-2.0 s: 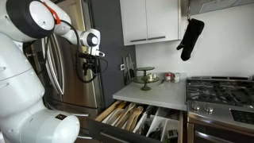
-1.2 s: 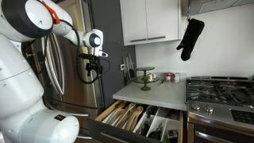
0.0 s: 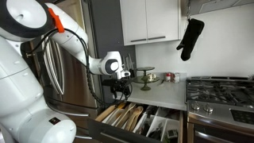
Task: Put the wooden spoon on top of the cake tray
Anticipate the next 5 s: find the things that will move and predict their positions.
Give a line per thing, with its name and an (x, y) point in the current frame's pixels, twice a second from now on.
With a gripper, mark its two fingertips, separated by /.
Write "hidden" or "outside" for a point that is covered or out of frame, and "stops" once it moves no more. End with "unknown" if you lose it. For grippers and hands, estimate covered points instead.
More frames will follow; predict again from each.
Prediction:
wooden spoon: (132, 118) (132, 118) (132, 118) (132, 118) (132, 118) (132, 118) (132, 118) (132, 118) (130, 117) (127, 115) (126, 107)
gripper: (127, 100)/(117, 98) (129, 103)/(118, 102) (129, 106)/(119, 104) (134, 114)/(124, 112) (138, 117)/(128, 115) (136, 117)/(130, 116) (136, 118)/(130, 117) (134, 118)/(132, 118) (134, 115)/(131, 115) (129, 113)/(126, 112) (129, 104)/(127, 103)

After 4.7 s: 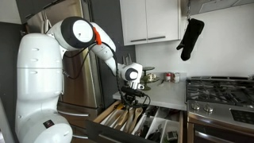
wooden spoon: (125, 114) (126, 103) (127, 92) (130, 82) (132, 71) (135, 65) (137, 63) (141, 63) (144, 64) (145, 65) (146, 66)
gripper: (128, 112)/(126, 111) (130, 97)/(127, 97) (130, 91)/(127, 91) (132, 83)/(130, 83) (136, 70)/(134, 70) (138, 65)/(136, 64) (140, 64)/(138, 63) (144, 64)/(143, 62) (146, 65)/(146, 63) (146, 66)/(146, 65) (147, 67)/(147, 66)

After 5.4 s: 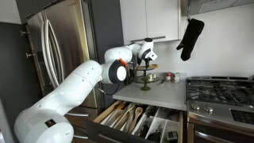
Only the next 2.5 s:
gripper: (147, 68)/(147, 66) (147, 69)/(147, 65) (147, 67)/(146, 63) (147, 67)/(145, 62) (143, 65)/(139, 61) (142, 65)/(135, 63)

